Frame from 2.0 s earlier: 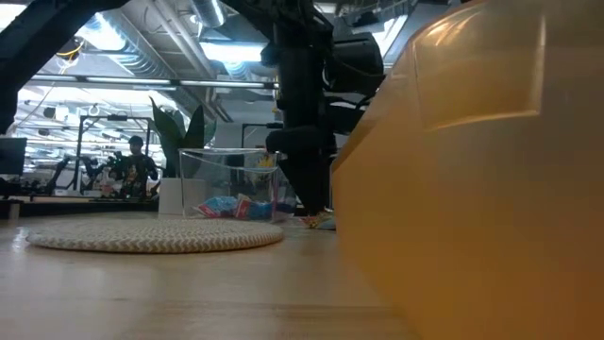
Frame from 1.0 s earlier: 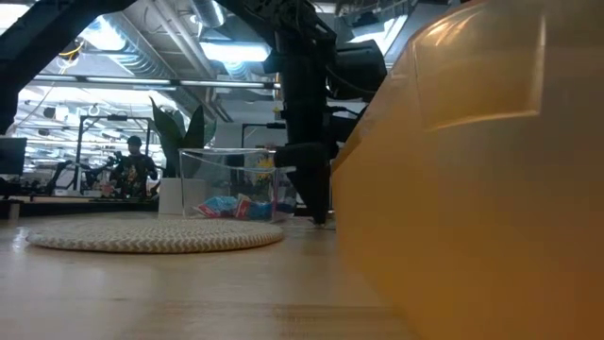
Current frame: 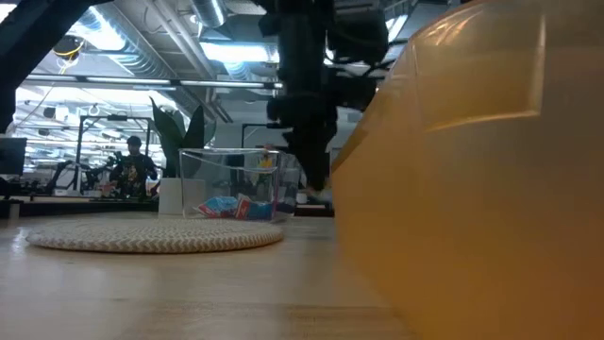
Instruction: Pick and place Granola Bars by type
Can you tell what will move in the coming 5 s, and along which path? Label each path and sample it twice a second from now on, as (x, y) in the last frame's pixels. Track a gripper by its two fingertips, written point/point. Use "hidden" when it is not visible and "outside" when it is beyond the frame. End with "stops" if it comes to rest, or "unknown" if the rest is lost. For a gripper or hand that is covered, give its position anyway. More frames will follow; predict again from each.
wrapped granola bar: (329, 195) (349, 140) (351, 86) (308, 66) (275, 69) (260, 114) (253, 158) (252, 180) (251, 194) (251, 202) (251, 202)
robot's left gripper: (318, 188)/(318, 188) (333, 139)/(333, 139) (337, 77)/(337, 77) (284, 47)/(284, 47) (253, 52)/(253, 52) (239, 104)/(239, 104) (233, 144)/(233, 144) (234, 166)/(234, 166) (232, 168)/(234, 168) (235, 144)/(240, 145) (248, 50)/(252, 43)
robot's right gripper: outside/(464, 5) outside/(464, 5) outside/(464, 5) outside/(463, 5) outside/(464, 8) outside/(468, 18) (494, 1)/(470, 23) (494, 1)/(470, 23) (494, 0)/(470, 23) (494, 0)/(470, 23) outside/(470, 23)

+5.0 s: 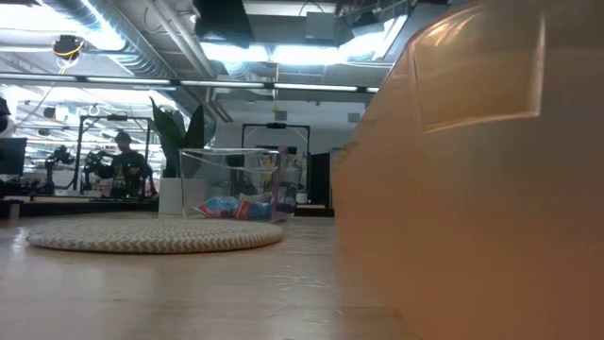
robot's left gripper: (248, 50)/(252, 43) (217, 25)/(217, 15) (175, 33)/(173, 21) (184, 69)/(182, 61) (174, 136)/(174, 133) (176, 131)/(175, 128) (175, 118)/(174, 115) (160, 50)/(156, 45) (159, 72)/(155, 69) (158, 79)/(155, 76) (158, 79)/(154, 76)
robot's right gripper: outside/(470, 23) outside/(467, 14) (447, 8)/(441, 32) (433, 23)/(428, 45) (429, 23)/(424, 45) (429, 23)/(424, 45) (430, 25)/(424, 44) (427, 25)/(421, 45) (425, 26)/(421, 47) (425, 27)/(421, 48) (469, 119)/(486, 128)

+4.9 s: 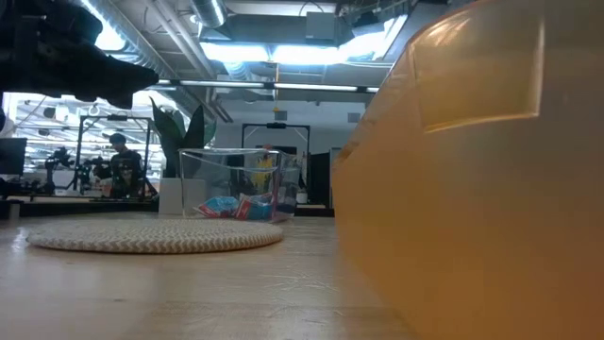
robot's right gripper: (456, 106)/(469, 117) (491, 144)/(515, 148) (501, 192)/(543, 198) (506, 210)/(548, 216) (507, 211)/(526, 215) (512, 212)/(520, 213) (502, 209)/(504, 209) (496, 199)/(497, 199) (476, 157)/(476, 157) (460, 116)/(460, 116) (439, 82)/(440, 83)

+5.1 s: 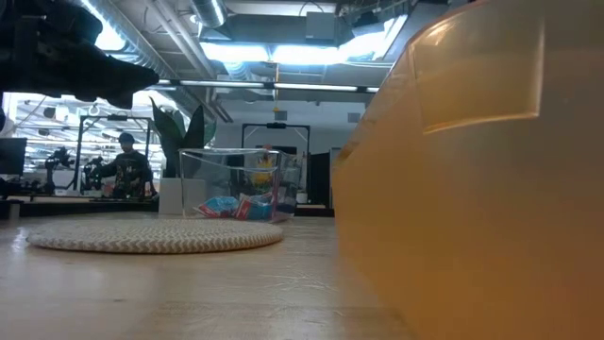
robot's right gripper: (433, 71)/(433, 71) (408, 67)/(408, 67) (401, 97)/(401, 97) (389, 146)/(389, 146) (387, 181)/(387, 181) (388, 186)/(388, 186) (389, 185)/(393, 186) (413, 140)/(417, 142) (457, 112)/(462, 114) (476, 154)/(482, 154) (455, 157)/(462, 158)

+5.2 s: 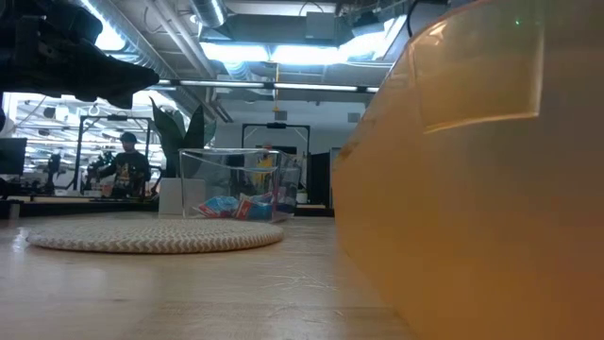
robot's right gripper: (453, 158)/(463, 160) (450, 180)/(474, 180) (470, 220)/(495, 217) (477, 227)/(493, 226) (485, 224)/(490, 223) (500, 195)/(505, 195) (478, 144)/(481, 148) (474, 44)/(472, 51) (420, 34)/(420, 38) (388, 112)/(389, 114) (381, 163)/(383, 164)

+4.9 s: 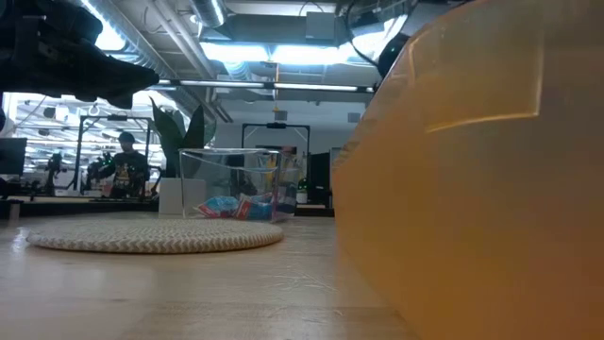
robot's right gripper: (382, 158)/(384, 160) (381, 175)/(383, 176) (382, 188)/(384, 189) (382, 187)/(388, 190) (404, 122)/(414, 128) (455, 34)/(461, 56) outside/(571, 12) outside outside outside outside

